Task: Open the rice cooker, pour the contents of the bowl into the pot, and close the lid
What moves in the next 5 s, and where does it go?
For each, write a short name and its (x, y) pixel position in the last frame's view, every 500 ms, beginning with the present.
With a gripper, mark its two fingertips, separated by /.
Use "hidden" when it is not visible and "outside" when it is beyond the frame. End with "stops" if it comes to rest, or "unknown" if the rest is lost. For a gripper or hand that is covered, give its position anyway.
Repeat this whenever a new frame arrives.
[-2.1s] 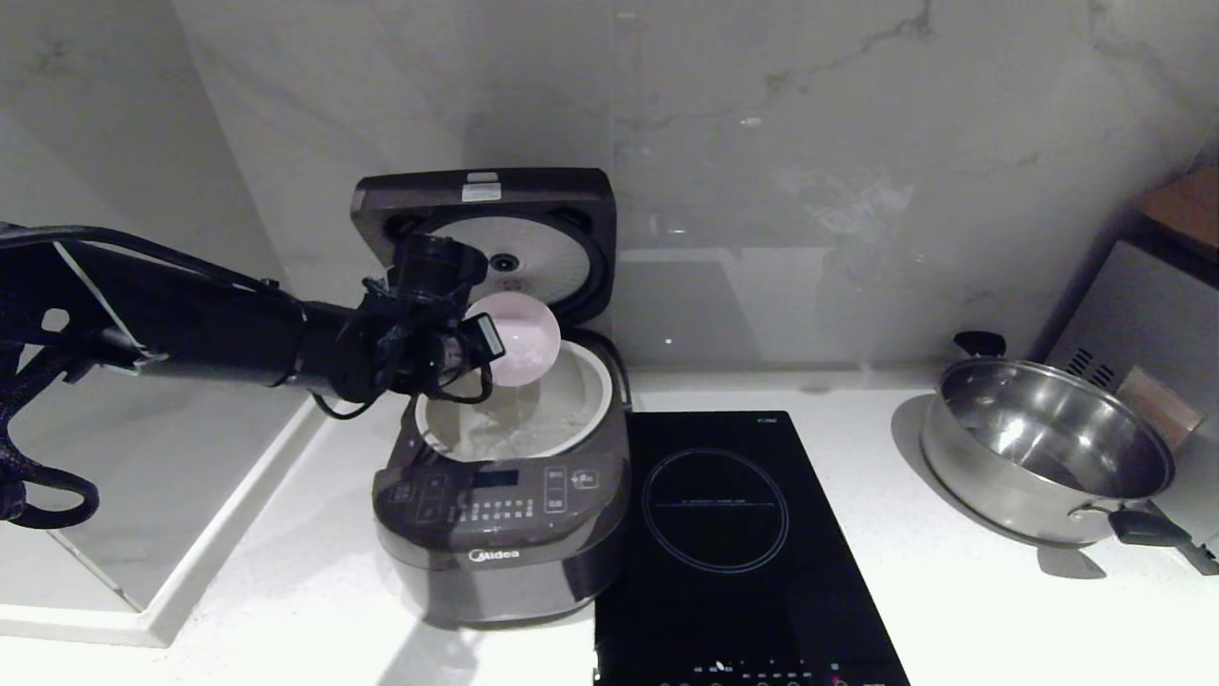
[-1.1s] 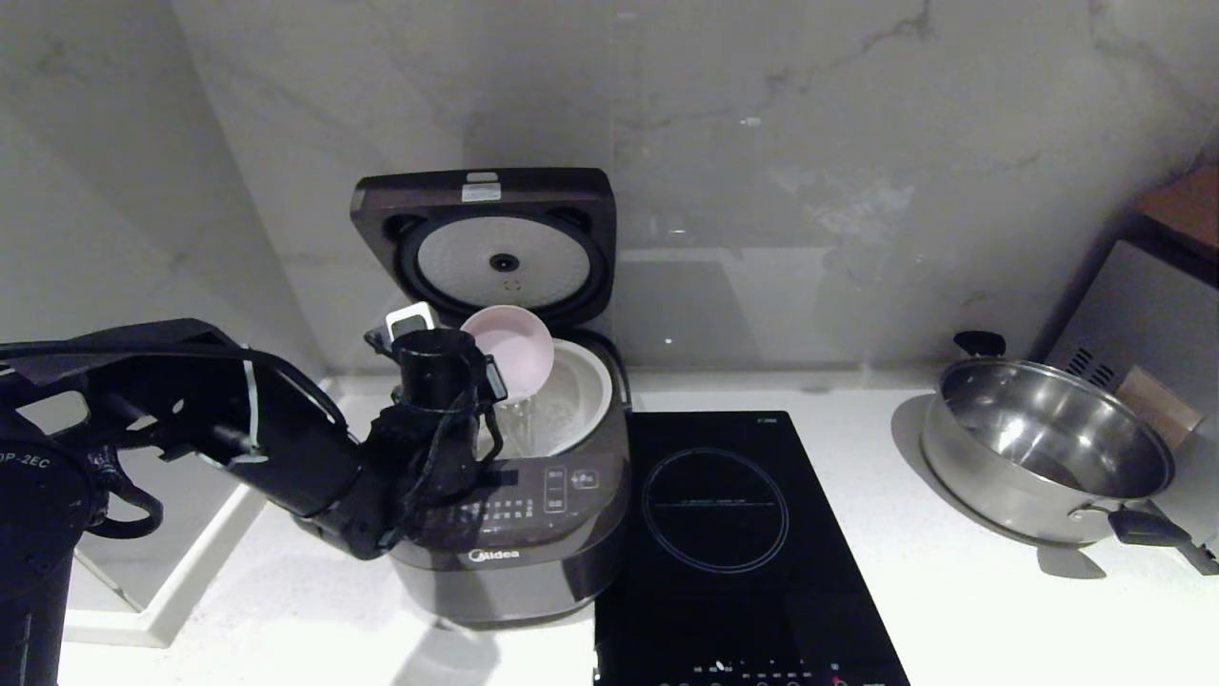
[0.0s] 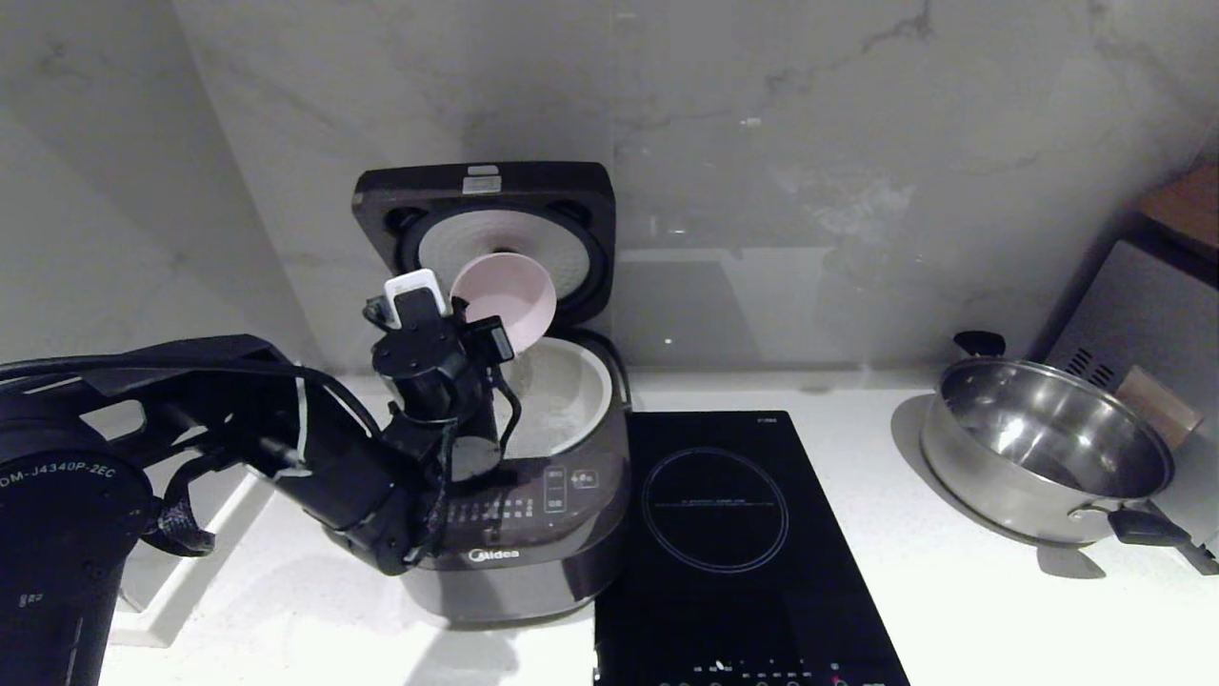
pink bowl: (503, 303) (507, 326) (511, 349) (501, 312) (481, 309) (464, 318) (442, 341) (417, 370) (347, 419) (255, 486) (189, 640)
left gripper: (469, 314)/(476, 320) (471, 337)/(479, 343) (474, 360)/(482, 366) (466, 324)/(474, 329) (445, 322)/(452, 328) (429, 333)/(437, 339) (407, 353)/(414, 360) (382, 376)/(388, 385) (302, 418)/(307, 428) (202, 494)/(206, 505) (135, 652)/(139, 663)

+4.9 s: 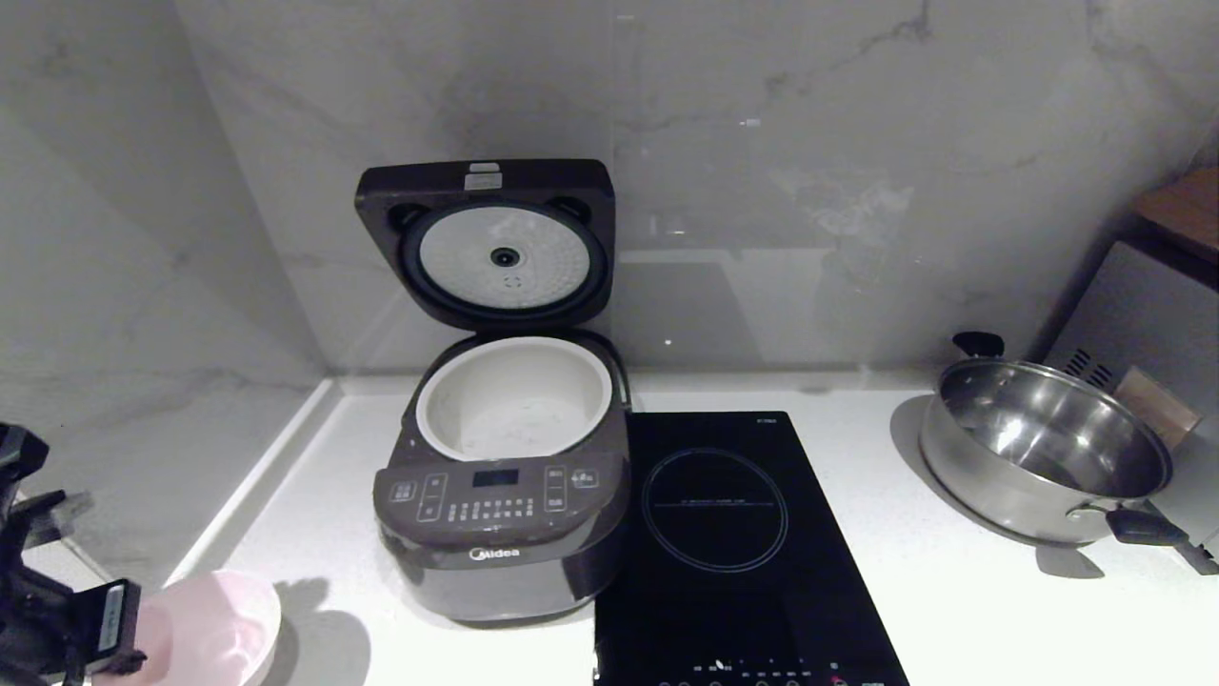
pink bowl: (198, 636) (133, 663) (107, 678) (103, 681) hidden hidden hidden hidden hidden hidden hidden
left gripper: (135, 652)/(139, 663) outside outside outside (166, 638)/(168, 648) (277, 556)/(278, 565) (438, 333)/(438, 343) (513, 203)/(516, 212) (536, 168)/(543, 176) (555, 161)/(565, 169) (543, 202)/(553, 208)

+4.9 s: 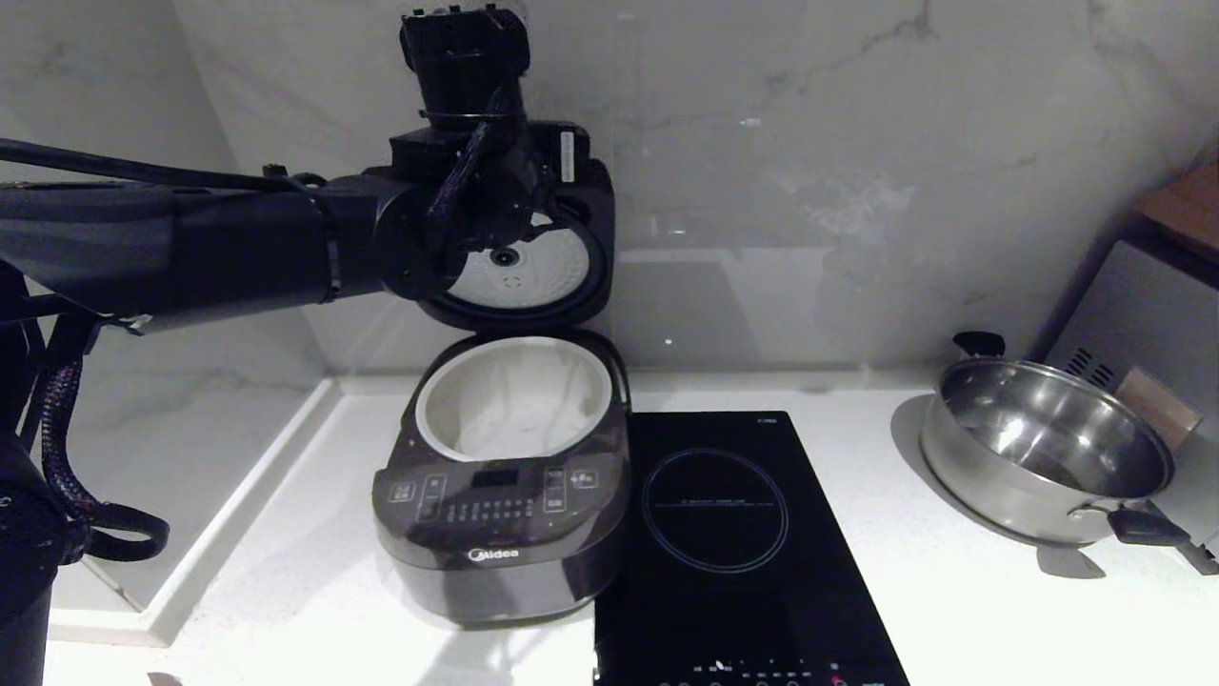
rice cooker lid: (491, 244) (491, 249) (489, 274) (490, 312) (498, 349) (505, 380) (509, 382) (512, 385) (514, 385) (513, 377) (513, 369)
left gripper: (545, 202)/(554, 208) (534, 206)/(544, 211) (521, 239)/(530, 245) (517, 292)/(525, 300) (526, 346)/(533, 355) (534, 391)/(539, 400) (535, 400)/(541, 410) (536, 410)/(542, 420) (537, 413)/(543, 422) (537, 395)/(543, 404) (537, 377)/(543, 386)

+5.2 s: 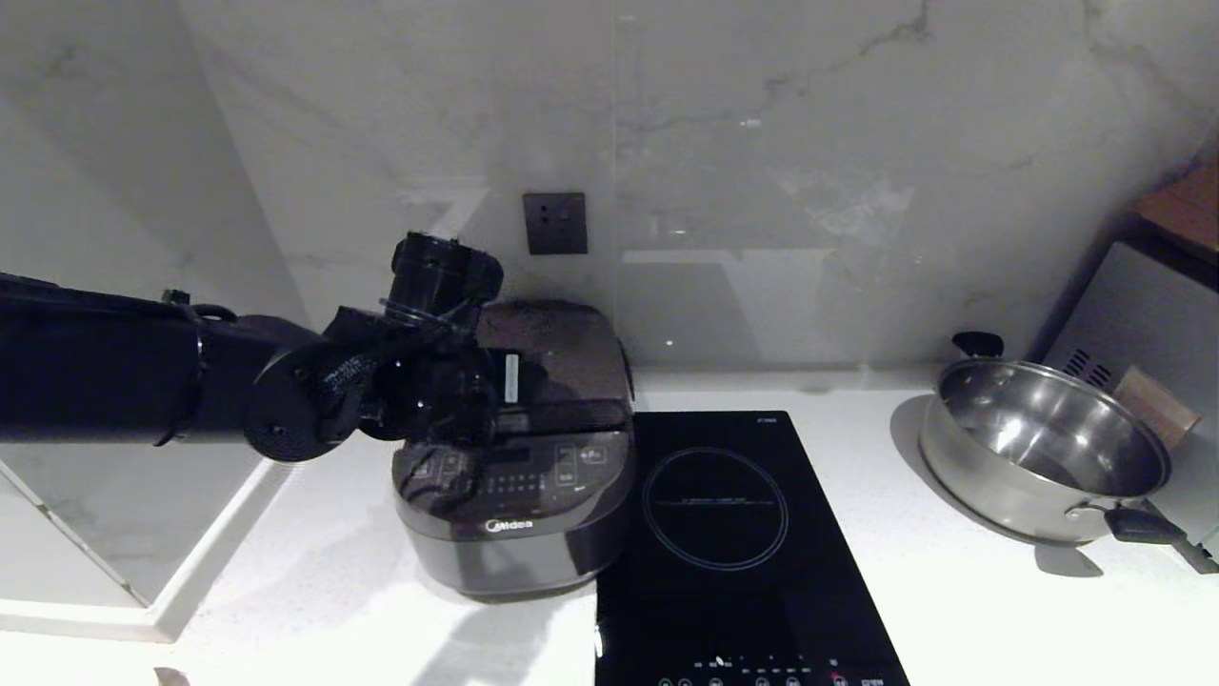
left gripper: (537, 370)/(543, 379) (563, 383)/(569, 393) (589, 396)/(594, 406) (571, 403)/(577, 413) (556, 407)/(562, 417) (558, 410)/(563, 419) (557, 400)/(563, 409) (526, 348)/(529, 358) (505, 390)/(505, 400) (415, 416)/(415, 425) (308, 442)/(308, 452)

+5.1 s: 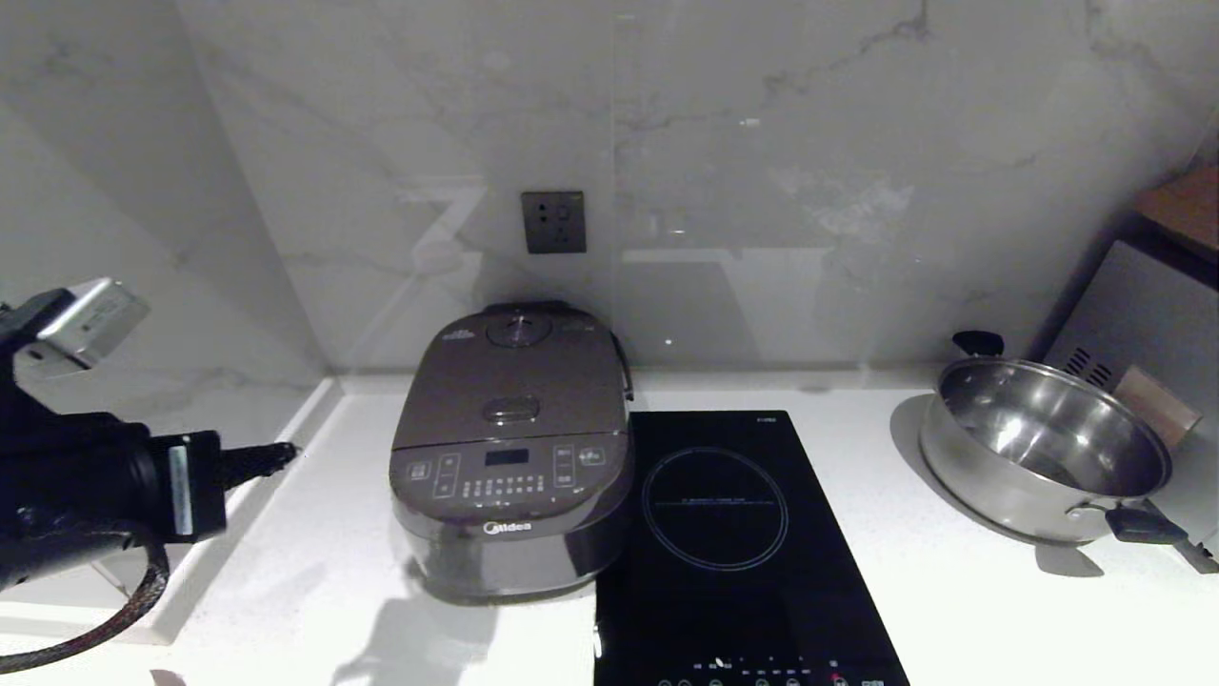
left gripper: (293, 446)/(293, 455) (107, 450)/(105, 463) outside outside outside outside outside outside outside outside outside
right gripper: outside outside outside outside outside outside outside (905, 263)/(907, 253) (761, 341)/(764, 331) (655, 413)/(658, 404) (610, 438)/(614, 428)

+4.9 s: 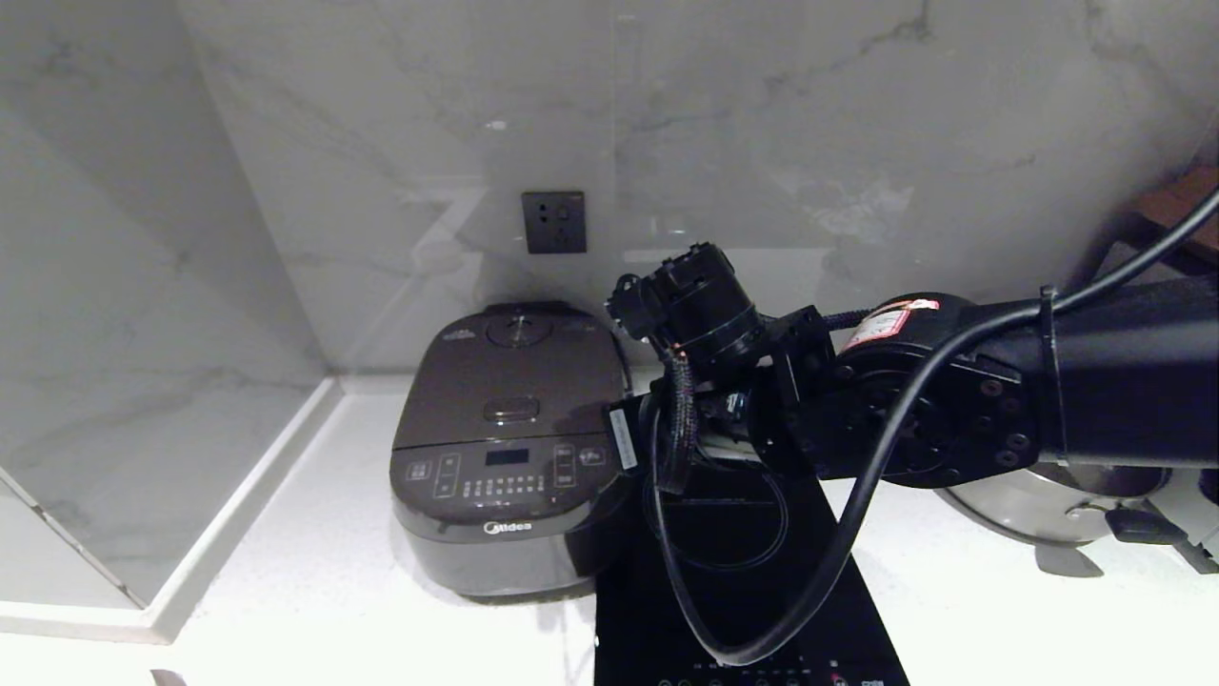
right gripper: (617, 434)/(621, 425) (590, 447)/(594, 437) (580, 458)/(584, 448) (574, 462)/(578, 453) (575, 463)/(578, 454) (578, 456)/(581, 446) (581, 444)/(585, 435) (585, 433)/(589, 423) outside outside outside

